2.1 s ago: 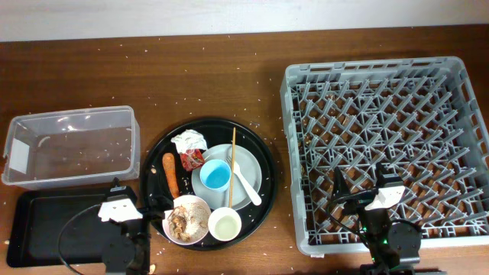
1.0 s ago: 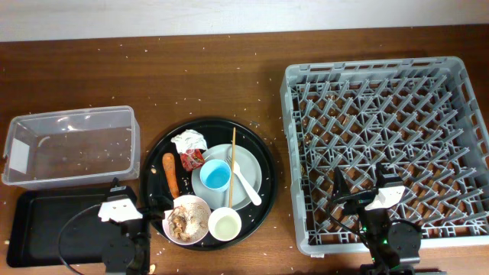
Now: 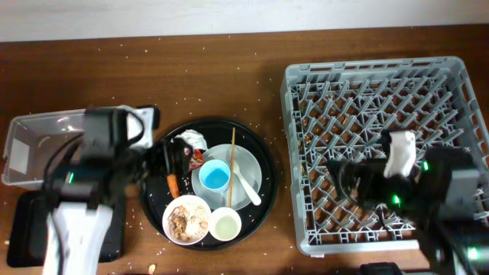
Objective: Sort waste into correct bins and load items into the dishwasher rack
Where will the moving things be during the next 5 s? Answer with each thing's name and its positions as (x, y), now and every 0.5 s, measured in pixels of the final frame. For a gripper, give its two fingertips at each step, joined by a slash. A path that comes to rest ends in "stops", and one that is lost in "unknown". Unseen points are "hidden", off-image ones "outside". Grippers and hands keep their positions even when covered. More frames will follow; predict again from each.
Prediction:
blue cup: (215, 175) (221, 173) (261, 125) (317, 132) (375, 165) (407, 198) stops
white cup: (225, 224) (225, 224) (225, 224) (225, 224) (225, 224) (225, 224) (230, 203) (254, 155) (272, 141) (327, 156) (457, 185)
wooden chopstick: (232, 168) (238, 170) (230, 168) (209, 170) stops
robot's left gripper: (151, 154)/(190, 150) (206, 172)/(209, 172) (249, 123)/(249, 123) (270, 130)/(273, 132) (196, 120)/(228, 121) (183, 145)/(215, 149) (215, 223)/(217, 224) (241, 137)/(241, 137) (264, 144)/(264, 144) (249, 136)/(262, 142) (234, 141)/(256, 145)
robot's right gripper: (328, 164)/(364, 161) (324, 173)/(354, 178) (300, 151)/(316, 141) (297, 147)/(302, 133) (411, 192)/(428, 208) (405, 156)/(436, 180) (388, 160)/(423, 179) (329, 167)/(353, 161) (276, 155)/(280, 138) (344, 144)/(360, 144) (457, 170)/(475, 195)

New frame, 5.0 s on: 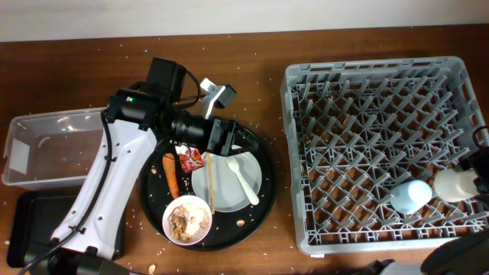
white cup: (457, 185) (449, 192) stops
white plastic fork: (244, 180) (244, 180) (244, 181) (259, 172) (310, 145) (303, 173) stops
wooden chopstick: (209, 170) (209, 170) (209, 170) (209, 170) (209, 170) (215, 168) (250, 157) (303, 158) (303, 163) stops
grey plate: (226, 177) (226, 177) (226, 177) (226, 177) (226, 177) (226, 177) (226, 177) (226, 177) (226, 177) hidden (376, 128)
crumpled white napkin: (189, 141) (189, 141) (189, 141) (189, 141) (189, 141) (187, 142) (181, 143) (181, 143) (181, 144) (181, 152) (181, 154)
red wrapper: (191, 157) hidden (191, 157) (191, 157) (191, 157) (190, 157) (184, 160) (184, 160) (184, 161) (184, 166) (184, 167)
robot's left gripper: (234, 141)/(256, 145) (187, 170)/(219, 172) (71, 186)/(117, 160) stops
robot's right gripper: (457, 170)/(475, 195) (372, 141)/(408, 150) (231, 179)/(251, 169) (246, 181)/(247, 181) (304, 143)/(313, 141) (202, 174)/(220, 169) (267, 132)/(267, 131) (255, 160)/(275, 154) (257, 192)/(257, 192) (375, 115)/(375, 115) (413, 95)/(414, 95)

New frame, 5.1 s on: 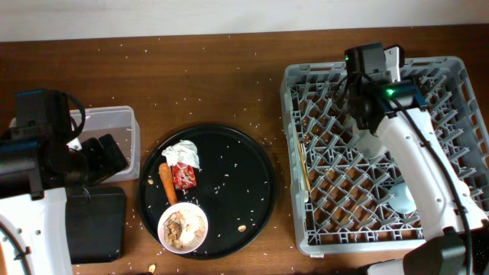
crumpled white napkin: (181, 154) (181, 154) (180, 154) (179, 154) (78, 148) (78, 148) (78, 148) (78, 148) hidden (78, 148) (78, 148)
red wrapper: (184, 167) (184, 167) (184, 167) (184, 167) (184, 167) (167, 157) (121, 147) (90, 154) hidden (90, 154) (90, 154)
carrot: (167, 184) (167, 184) (167, 184) (167, 184) (167, 184) (167, 184) (167, 184) (156, 187) (129, 194) hidden hidden
robot's left gripper: (71, 186)/(117, 160) (76, 181)/(120, 154) (170, 175)/(196, 170) (185, 153)/(185, 153) (138, 135)/(167, 126) (185, 167)/(185, 167) (94, 138)/(118, 124) (162, 188)/(177, 183) (125, 186)/(130, 183) (95, 225)/(108, 196) (196, 227)/(213, 228)
robot's right gripper: (402, 95)/(422, 90) (238, 160)/(268, 153) (338, 117)/(379, 134) (332, 120)/(372, 136) (333, 122)/(372, 138) (333, 125)/(373, 141) stops

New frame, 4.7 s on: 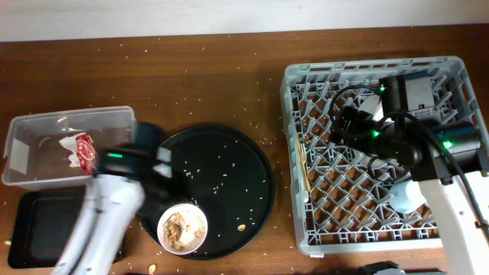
pink bowl: (183, 228) (181, 226) (117, 208) (89, 194) (90, 195) (143, 133) (264, 120) (328, 139) (330, 131) (316, 125) (313, 124)
rice and food scraps: (183, 230) (181, 228) (117, 212) (103, 222) stops
robot's left gripper: (155, 204)/(180, 194) (204, 229)/(204, 229) (133, 184)/(133, 184) (85, 186)/(85, 186) (84, 185)/(84, 185) (111, 164)/(111, 164) (302, 126)/(302, 126) (334, 143)/(335, 144) (338, 123)/(338, 123) (313, 117)/(322, 101) (140, 127)/(183, 125)
robot's right gripper: (333, 126)/(373, 143) (333, 127)/(373, 143) (333, 127)/(373, 143) (333, 127)/(373, 143) (333, 127)/(373, 143) (333, 126)/(373, 142) (399, 106)/(434, 135) (398, 119)/(433, 150) (397, 122)/(432, 153) (380, 127)/(418, 149) (293, 167)/(329, 144)

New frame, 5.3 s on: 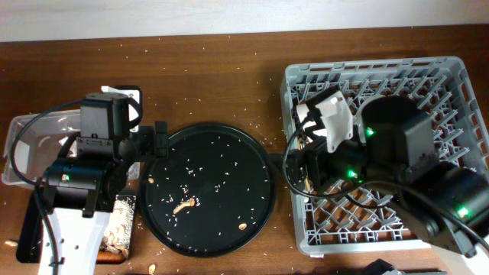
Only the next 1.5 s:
robot's left gripper: (112, 130)/(159, 129) (111, 130)/(158, 129) (111, 130)/(158, 129) (102, 171)/(149, 165)
robot's right gripper: (269, 157)/(304, 132) (324, 175)/(364, 159) (319, 176)/(355, 162) (319, 176)/(356, 162)

